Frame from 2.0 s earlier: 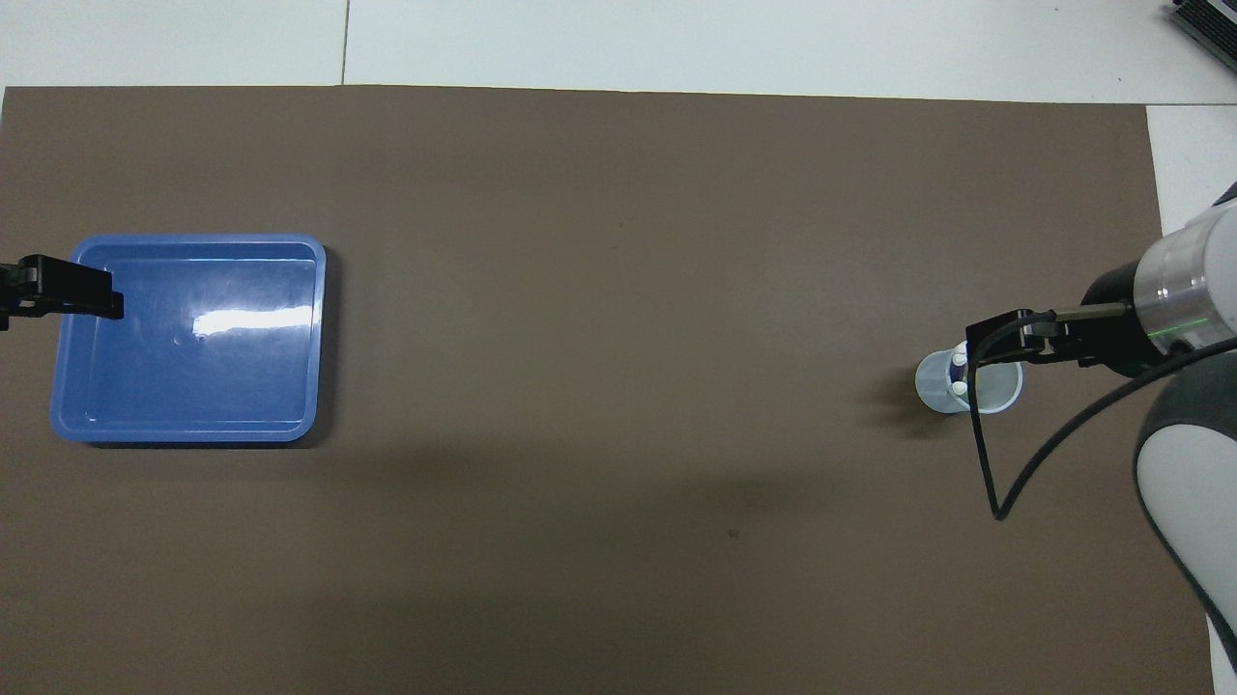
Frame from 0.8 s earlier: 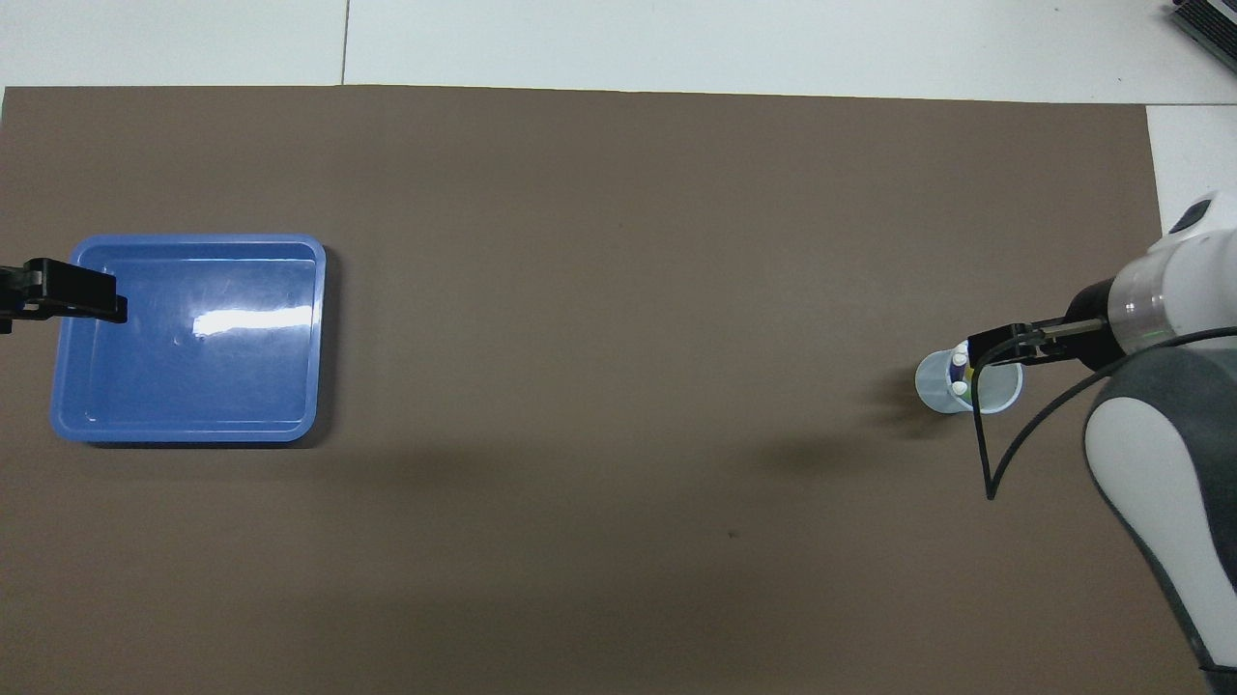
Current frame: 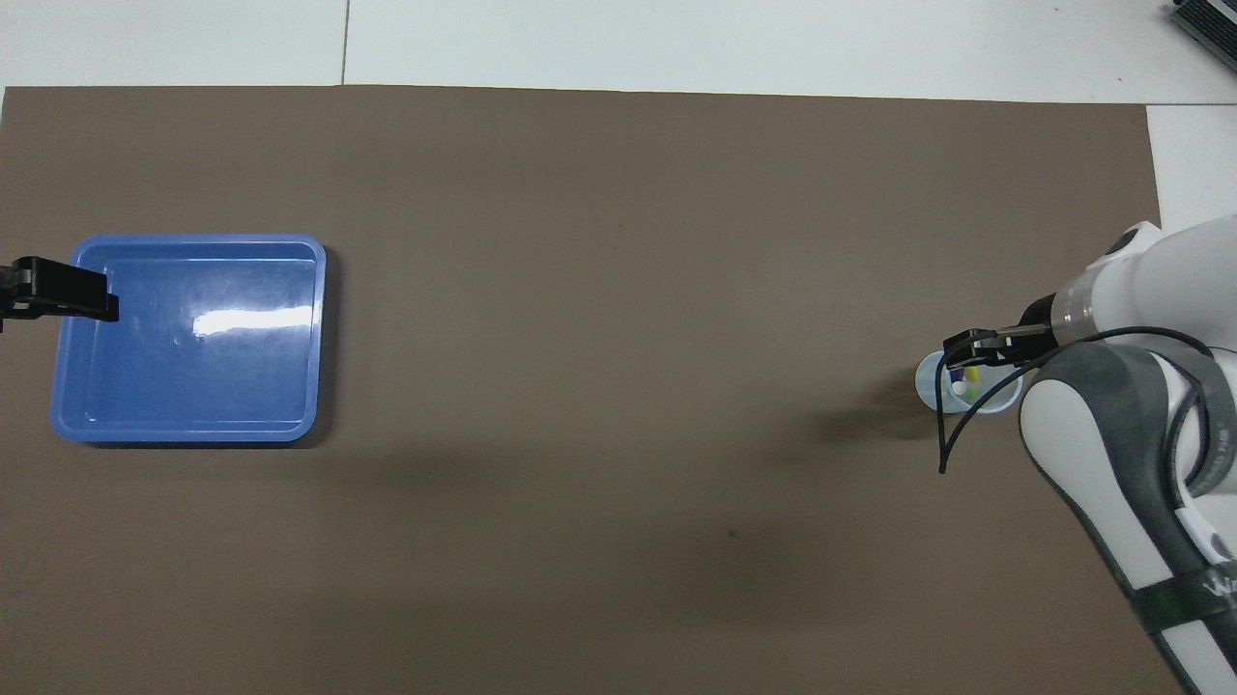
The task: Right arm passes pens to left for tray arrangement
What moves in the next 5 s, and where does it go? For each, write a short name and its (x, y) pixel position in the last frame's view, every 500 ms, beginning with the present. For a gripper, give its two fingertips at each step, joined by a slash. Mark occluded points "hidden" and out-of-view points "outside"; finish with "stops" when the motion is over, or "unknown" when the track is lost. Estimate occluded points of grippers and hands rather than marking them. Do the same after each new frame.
purple pen: (955, 375) (955, 375) (955, 375) (955, 375) (956, 375) (960, 377) (968, 378) (1036, 386) (948, 366) (799, 330) (667, 334)
robot's left gripper: (104, 308)/outside (102, 307)/outside (101, 307)/outside (113, 305)/(5, 321) (170, 303)/(76, 329) (179, 299)/(87, 330) (191, 304)/(102, 342) (192, 318)/(103, 357) (250, 329)/(189, 378) (357, 335)/(312, 396) (418, 289)/(395, 373)
robot's right gripper: (1014, 359)/(951, 361) (976, 349)/(921, 348) (970, 365)/(923, 364) (974, 366)/(930, 364) (972, 367)/(944, 365) (974, 366)/(955, 364) (985, 381)/(969, 381) (1072, 380)/(1054, 382) (990, 360)/(972, 362) (838, 321)/(822, 316) (683, 343)/(668, 335)

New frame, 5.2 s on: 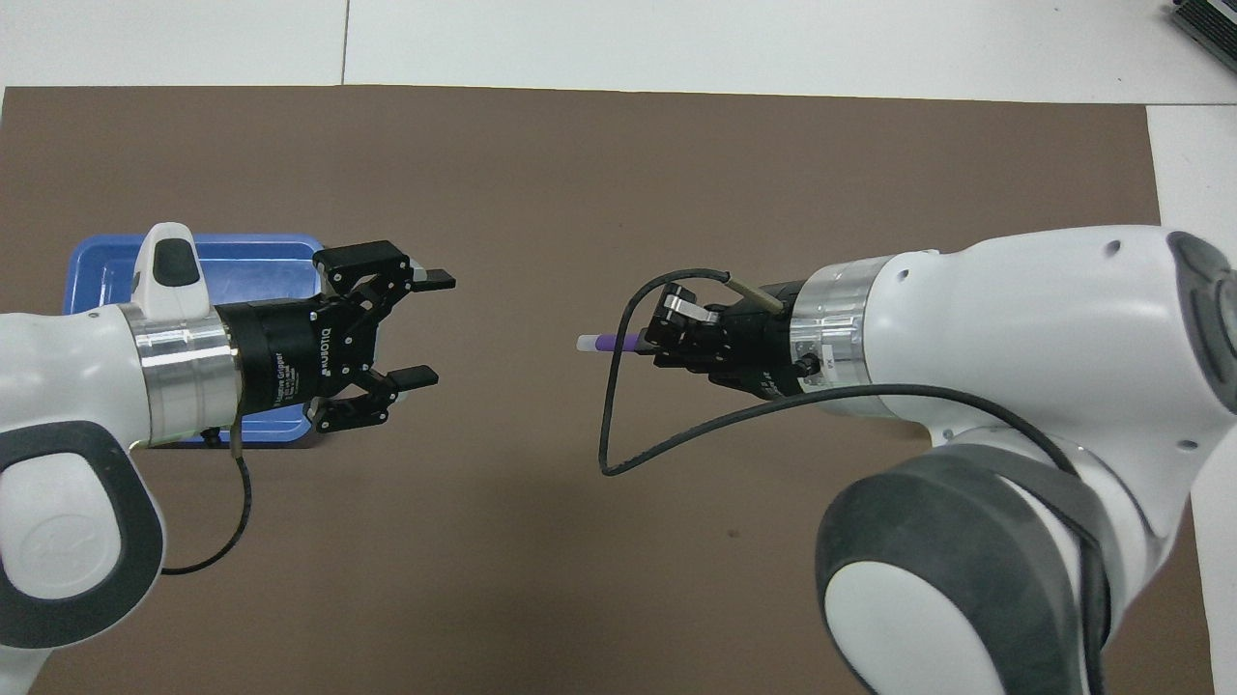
purple pen: (624, 344) (552, 340) (543, 339) (543, 338) (543, 338) (545, 338) (547, 338) (549, 338) (559, 348) (505, 386) (390, 415)
robot's left gripper: (447, 276)/(433, 366) (485, 262)/(496, 357) (503, 276)/(520, 362) (512, 282)/(536, 367) (525, 298)/(541, 354) (537, 309)/(548, 346) (545, 320)/(550, 337) (548, 322)/(553, 339) (557, 332)/(561, 349) (508, 366)/(504, 382) (396, 406)/(385, 416)
robot's right gripper: (655, 355)/(640, 346) (583, 356)/(570, 344) (576, 355)/(563, 344) (576, 355)/(563, 343) (577, 355)/(563, 343) (577, 354)/(564, 343) (578, 354)/(565, 342) (585, 355)/(565, 337) (652, 373)/(586, 313) (840, 399)/(755, 382) (977, 378)/(890, 394)

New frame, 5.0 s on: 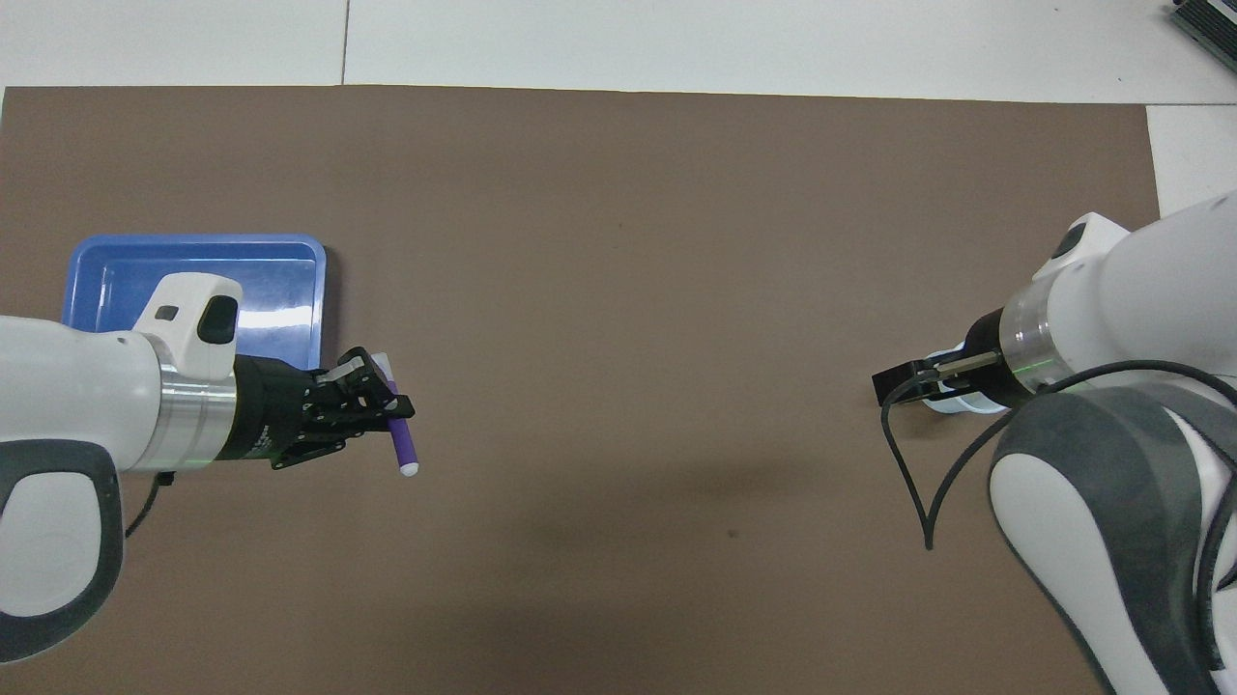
purple pen: (396, 415) (292, 414) (241, 401) (238, 377) (236, 360) (255, 354) (265, 361) stops
robot's left gripper: (405, 405)/(395, 415) (292, 408)/(278, 413) (247, 399)/(233, 399) (250, 375)/(236, 376) (245, 358)/(232, 358) (264, 348)/(252, 348) (272, 362)/(259, 362) (273, 362)/(259, 362) (286, 361)/(244, 361) (281, 347)/(231, 348) (274, 314)/(215, 324)
robot's right gripper: (972, 379)/(885, 395) (1012, 362)/(925, 387) (1015, 344)/(931, 378) (1001, 336)/(924, 366) (993, 356)/(932, 373) (973, 378)/(921, 385) (993, 380)/(941, 388) (992, 373)/(943, 381) (988, 365)/(943, 372) (977, 369)/(952, 373) (985, 369)/(970, 372)

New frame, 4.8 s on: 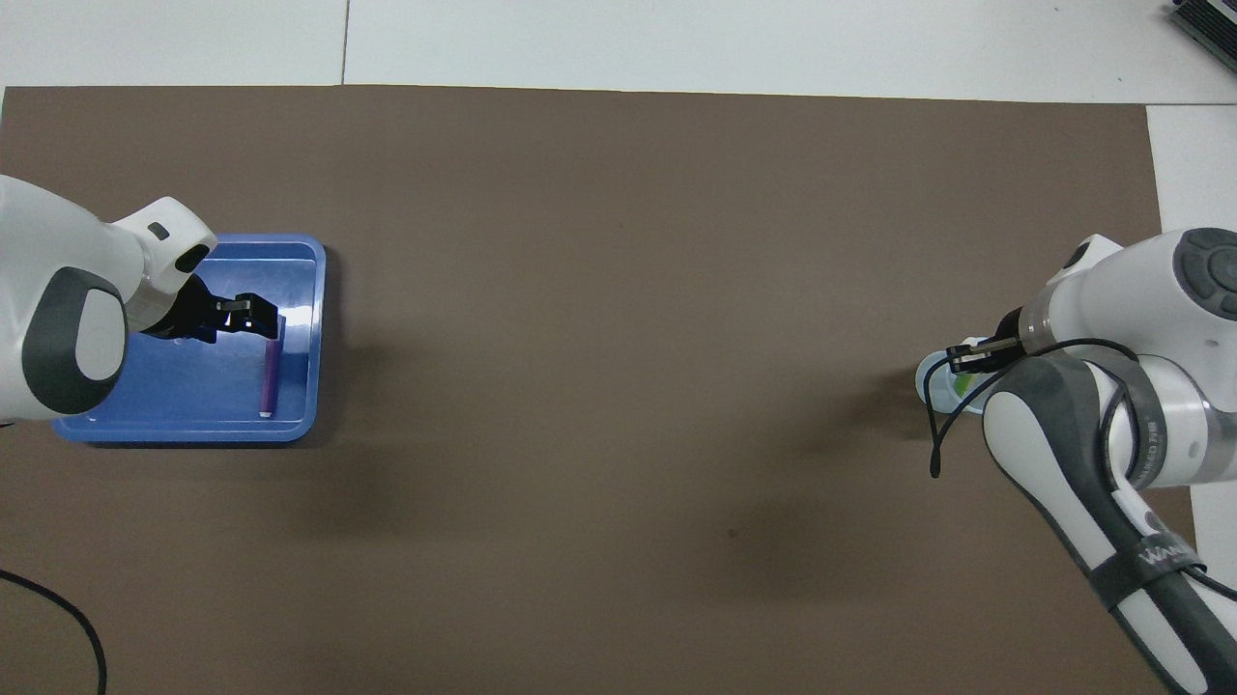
green pen: (964, 382) (974, 381) (994, 376) (921, 372) (791, 367) (691, 350) (611, 336) (556, 323) (524, 324) stops
robot's left gripper: (270, 328)/(213, 332) (281, 306)/(221, 320) (304, 299)/(240, 324) (314, 286)/(242, 330) (337, 280)/(276, 342) (363, 270)/(327, 353) (419, 251)/(412, 338) (467, 245)/(485, 331) (500, 250)/(527, 334) (495, 257)/(522, 330) (515, 282)/(528, 320)
robot's right gripper: (978, 365)/(962, 368) (1000, 366)/(986, 370) (1037, 355)/(1020, 362) (962, 355)/(945, 360) (824, 348)/(807, 347) (732, 343)/(717, 338) (648, 336)/(633, 328) (587, 326)/(573, 317) (557, 332)/(543, 322) stops

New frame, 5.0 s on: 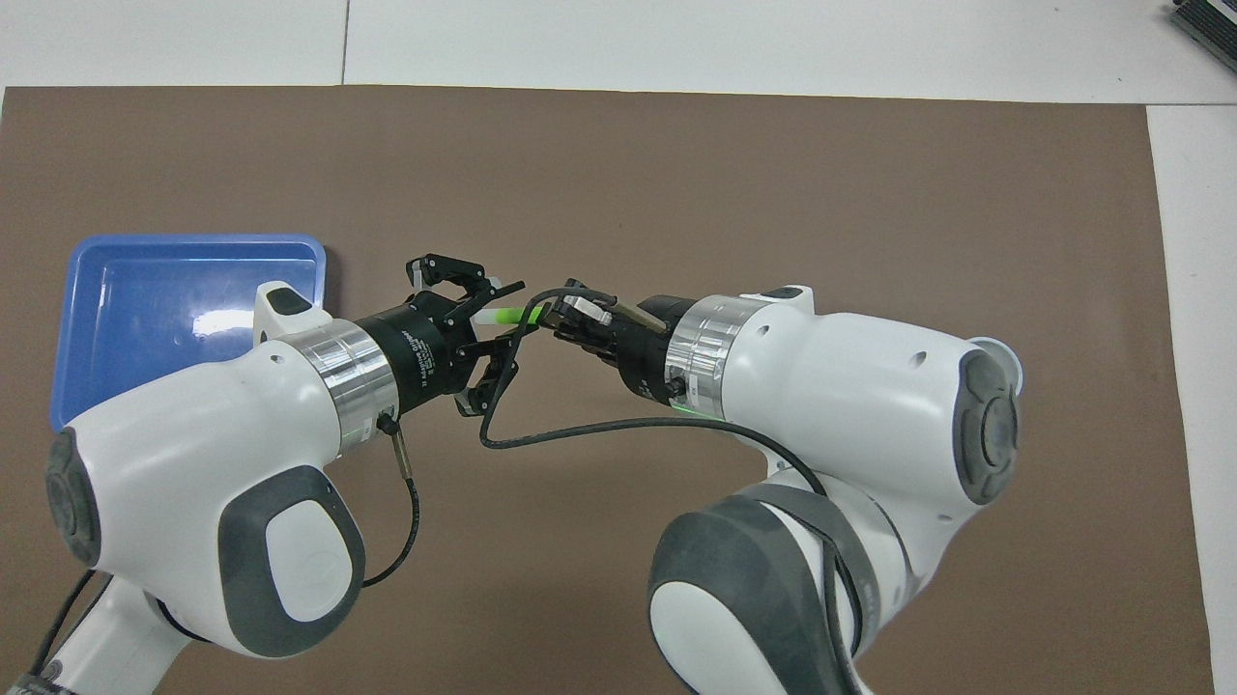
green pen: (524, 317) (524, 317) (524, 317) (527, 325) (474, 364) (356, 399) (246, 415) (197, 417) (176, 402) (185, 384) (199, 375)
robot's left gripper: (515, 283)/(528, 320) (524, 298)/(530, 316) (524, 300)/(530, 318) (526, 308)/(530, 326) (470, 345)/(467, 362) (359, 383)/(349, 396) (251, 406)/(238, 413) (205, 413)/(191, 416) (184, 397)/(169, 399) (193, 378)/(179, 379) (206, 370)/(192, 370)
robot's right gripper: (559, 327)/(545, 318) (561, 325)/(548, 315) (571, 330)/(542, 309) (644, 358)/(569, 316) (823, 357)/(736, 359) (954, 328)/(877, 364) (980, 334)/(911, 368) (985, 338)/(920, 370) (979, 353)/(930, 375) (971, 359)/(936, 375) (973, 360)/(942, 374)

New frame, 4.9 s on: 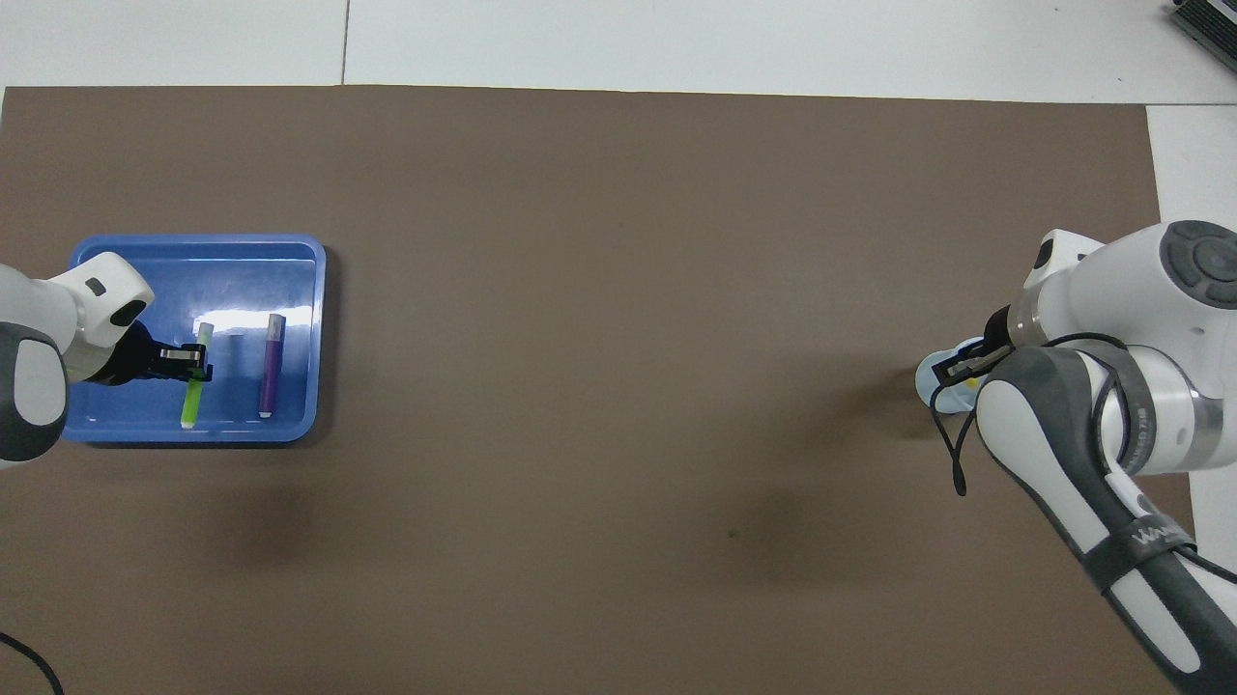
yellow pen: (963, 375) (963, 375) (963, 380) (970, 382) (989, 372) (935, 359) (870, 347) (730, 342) (613, 331) (538, 327) (476, 332)
robot's left gripper: (204, 371)/(190, 372) (212, 365)/(199, 365) (206, 362)/(193, 361) (215, 358)/(180, 357) (210, 351)/(175, 350) (200, 338)/(163, 340) (213, 305)/(178, 324) (256, 259)/(236, 296) (280, 223)/(273, 281) (316, 216)/(327, 279) (392, 245)/(404, 316)
robot's right gripper: (974, 359)/(940, 375) (965, 361)/(944, 371) (966, 359)/(950, 367) (976, 361)/(962, 368) (1015, 342)/(1002, 351) (1013, 312)/(999, 324) (891, 319)/(876, 328) (758, 316)/(740, 317) (644, 316)/(628, 309) (582, 319)/(567, 308) (516, 329)/(502, 317)

